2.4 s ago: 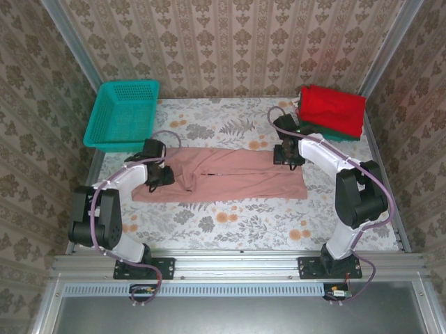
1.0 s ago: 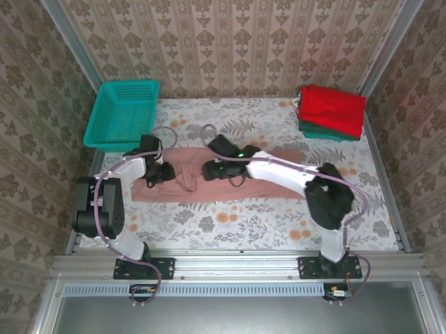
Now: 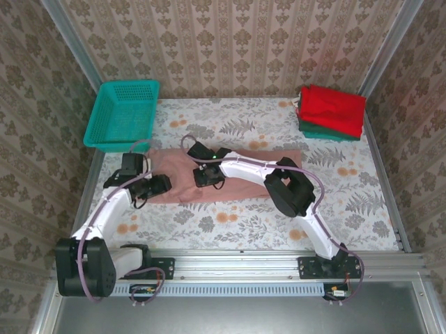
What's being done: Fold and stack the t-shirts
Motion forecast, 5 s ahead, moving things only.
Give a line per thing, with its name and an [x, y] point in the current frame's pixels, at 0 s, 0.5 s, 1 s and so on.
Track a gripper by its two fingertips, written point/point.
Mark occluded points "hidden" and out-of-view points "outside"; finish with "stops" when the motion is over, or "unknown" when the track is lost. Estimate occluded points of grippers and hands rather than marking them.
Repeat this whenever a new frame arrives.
pink t-shirt: [218, 175] [219, 178] [220, 181] [237, 187] [252, 184] [252, 183] [254, 172] [256, 166] [256, 166] [252, 167] [237, 174]
robot's left gripper: [156, 190]/[168, 185] [159, 192]/[169, 187] [163, 164]/[186, 158] [203, 145]/[223, 141] [223, 120]/[242, 118] [227, 152]/[248, 153] [243, 135]/[261, 135] [251, 127]/[267, 128] [207, 109]/[226, 110] [164, 164]/[184, 161] [159, 180]/[172, 175]
robot's right gripper: [201, 182]/[207, 180] [228, 171]/[240, 170] [254, 184]/[274, 183] [253, 210]/[276, 209] [264, 192]/[289, 195] [265, 202]/[288, 203] [261, 207]/[286, 209] [245, 216]/[270, 217] [234, 204]/[254, 201] [215, 213]/[233, 209] [193, 219]/[214, 213]

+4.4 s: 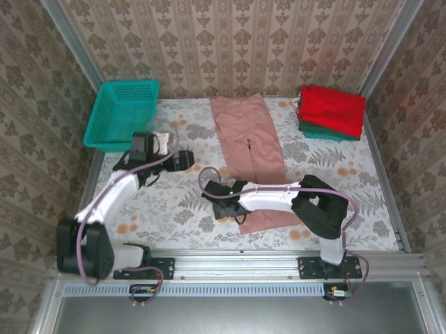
pink t-shirt: [256, 166] [237, 174] [237, 174] [237, 174] [237, 174] [238, 174] stops
robot's left gripper: [172, 159]/[192, 158] [153, 173]/[169, 168] [189, 222]/[198, 221] [192, 236]/[203, 235] [193, 236]/[201, 235] [197, 234]/[199, 234] [200, 234]/[209, 235] [203, 232]/[212, 233] [206, 233]/[208, 233] [206, 233]/[217, 235] [209, 235]/[210, 235]
robot's right gripper: [221, 211]/[240, 207] [188, 220]/[209, 214] [253, 232]/[270, 231] [261, 238]/[276, 238] [250, 236]/[263, 236] [264, 238]/[267, 238] [268, 239]/[268, 239] [272, 238]/[272, 238] stops

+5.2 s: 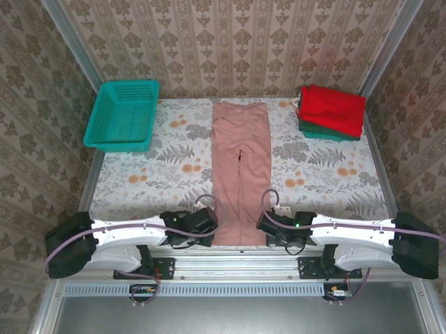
pink t-shirt: [241, 175] [241, 175] [241, 175] [241, 175] [241, 175] [241, 175] [241, 173] [242, 166] [242, 159] [242, 152] [242, 147]
robot's left gripper: [209, 235]/[209, 235] [204, 235]/[204, 235] [202, 235]/[216, 237] [203, 235]/[211, 235] [210, 234]/[220, 236] [210, 236]/[221, 237] [221, 235]/[221, 235] [220, 213]/[220, 213] [219, 166]/[219, 166] [219, 159]/[219, 159] [209, 148]/[218, 146]
robot's right gripper: [275, 236]/[275, 236] [276, 235]/[276, 235] [275, 238]/[277, 238] [273, 238]/[274, 238] [274, 238]/[275, 238] [274, 238]/[275, 238] [275, 235]/[275, 235] [270, 213]/[271, 213] [271, 170]/[271, 170] [265, 153]/[265, 153] [269, 146]/[279, 148]

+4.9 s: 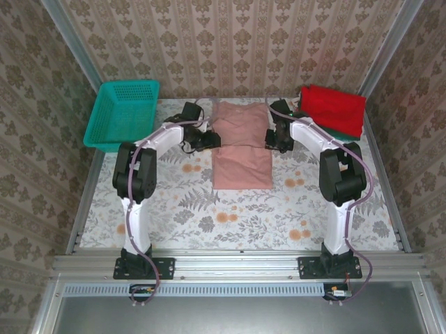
pink t-shirt: [242, 147] [242, 148] [239, 153] [237, 161] [237, 166] [237, 166] [237, 166] [237, 166] [237, 166] [236, 166] [231, 168]
robot's left gripper: [212, 148]/[220, 146] [219, 154]/[227, 153] [216, 188]/[224, 188] [211, 198]/[219, 198] [195, 205]/[210, 203] [203, 212]/[218, 212] [210, 208]/[223, 207] [210, 206]/[224, 205] [211, 208]/[216, 208] [216, 208]/[217, 208] [210, 206]/[210, 206]
robot's right gripper: [269, 148]/[276, 149] [259, 160]/[267, 161] [258, 185]/[269, 187] [250, 196]/[261, 196] [258, 200]/[273, 201] [264, 210]/[279, 211] [265, 210]/[278, 211] [261, 203]/[274, 204] [261, 206]/[276, 208] [261, 208]/[272, 209] [261, 207]/[262, 207]

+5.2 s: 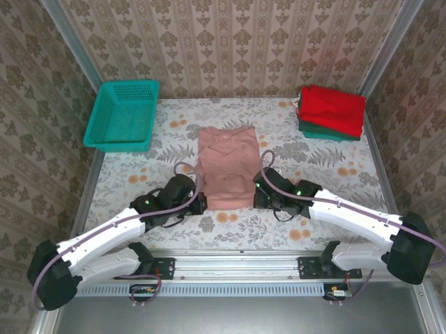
pink t-shirt: [229, 168] [227, 160] [226, 153] stops
robot's left gripper: [205, 202]/[205, 202] [197, 157]/[197, 157] [202, 136]/[202, 136] [191, 133]/[200, 129] [209, 134]/[215, 133] [203, 139]/[209, 137] [212, 135]/[219, 134] [204, 160]/[211, 159] [208, 146]/[216, 145] [207, 157]/[214, 155] [199, 152]/[208, 150]
robot's right gripper: [259, 197]/[260, 197] [252, 152]/[253, 152] [251, 136]/[252, 136] [248, 125]/[259, 128] [234, 131]/[244, 133] [244, 135]/[259, 140] [234, 123]/[242, 125] [248, 128]/[260, 132] [223, 153]/[234, 154] [238, 162]/[251, 165] [252, 154]/[267, 159]

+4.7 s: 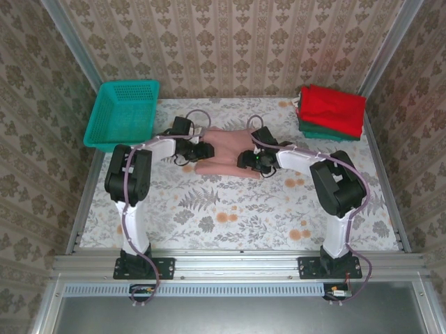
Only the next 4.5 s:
pink t-shirt: [228, 152] [228, 152] [228, 153] [227, 154] [223, 156] [207, 159] [204, 162] [202, 164] [200, 166] [199, 168]
stack of folded red and green t-shirts: [331, 113] [331, 113] [331, 114] [331, 114] [326, 117] [306, 133] [291, 144] [290, 146] stops
robot's left gripper: [207, 157]/[213, 155] [194, 152]/[207, 148] [191, 156]/[205, 152] [226, 129]/[246, 132] [216, 148]/[235, 151] [197, 151]/[217, 152] [191, 157]/[208, 158] [182, 157]/[200, 156] [177, 163]/[196, 161] [175, 165]/[194, 162]
robot's right gripper: [241, 164]/[255, 167] [251, 149]/[265, 153] [254, 148]/[268, 152] [314, 105]/[330, 111] [307, 114]/[327, 119] [282, 135]/[304, 140] [261, 148]/[283, 150] [262, 167]/[285, 166] [280, 136]/[304, 139] [269, 136]/[292, 136]

